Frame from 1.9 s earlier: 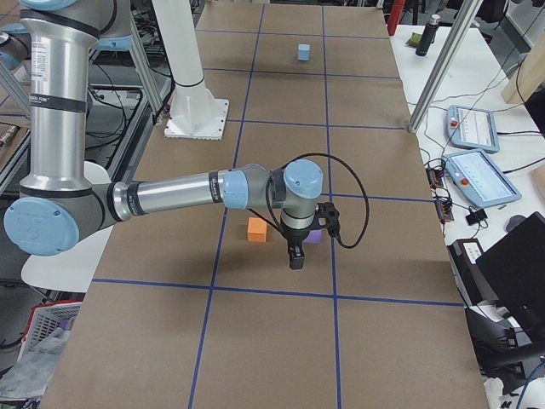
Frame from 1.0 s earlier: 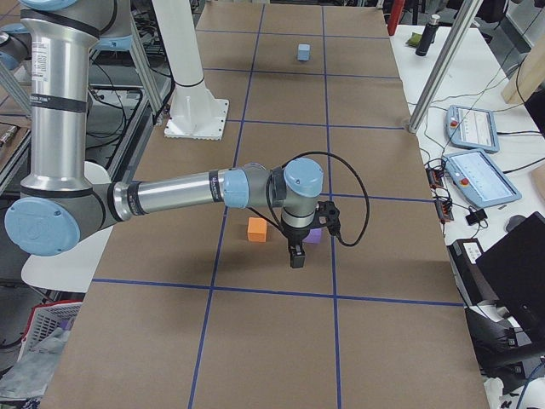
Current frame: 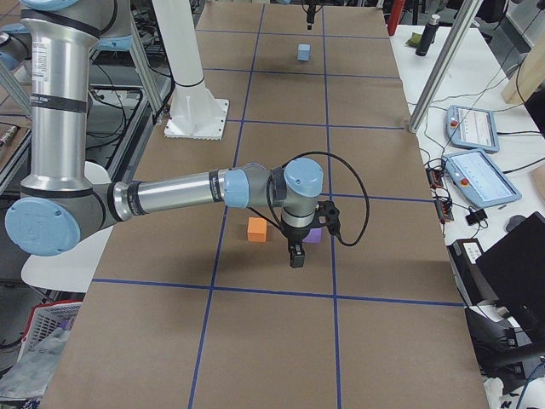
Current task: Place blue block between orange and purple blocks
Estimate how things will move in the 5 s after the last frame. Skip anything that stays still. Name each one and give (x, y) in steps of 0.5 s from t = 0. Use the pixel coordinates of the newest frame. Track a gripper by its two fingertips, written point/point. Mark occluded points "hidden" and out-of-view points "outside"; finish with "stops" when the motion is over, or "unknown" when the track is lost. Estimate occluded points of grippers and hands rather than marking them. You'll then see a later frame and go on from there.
light blue block: (303, 52) (303, 52) (303, 52) (303, 52) (298, 71) (293, 90) (289, 108) (285, 118) stops
robot's left gripper: (310, 24)/(308, 30) (306, 40)/(306, 48) (302, 47)/(302, 56) (301, 54)/(300, 60) (306, 55)/(305, 61) (301, 75)/(301, 81) (286, 107)/(286, 114) (282, 116)/(282, 124) (285, 109)/(285, 121) (298, 77)/(296, 88) (313, 32)/(307, 42)
robot's right gripper: (289, 237)/(294, 264) (289, 237)/(294, 264) (288, 237)/(294, 264) (288, 237)/(294, 264) (288, 237)/(294, 264) (288, 237)/(294, 264) (288, 237)/(294, 264) (288, 237)/(294, 264) (290, 235)/(297, 262) (304, 203)/(310, 228) (308, 150)/(312, 171)

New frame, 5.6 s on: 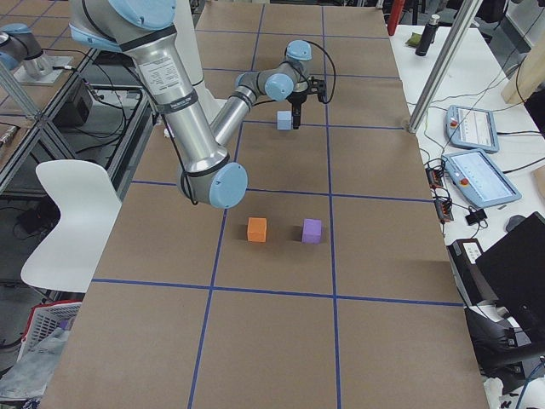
light blue block: (284, 120) (284, 120) (284, 120) (287, 120) (292, 119) (297, 118) (297, 147) (295, 182) (290, 212) (286, 233) (286, 233)
robot's right gripper: (295, 113)/(296, 129) (290, 103)/(290, 117) (284, 109)/(286, 121) (284, 117)/(285, 127) (287, 117)/(288, 124) (295, 116)/(296, 124) (302, 138)/(304, 148) (295, 179)/(296, 191) (287, 215)/(286, 228) (287, 229)/(285, 242) (286, 220)/(285, 242)

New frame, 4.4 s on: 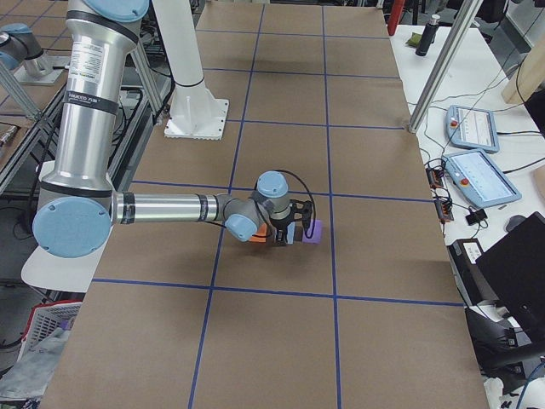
robot's right gripper: (287, 228)/(285, 242) (287, 223)/(285, 242) (285, 217)/(285, 239) (289, 221)/(292, 244) (293, 226)/(298, 250) (278, 242)/(283, 270) (274, 245)/(278, 274) stops

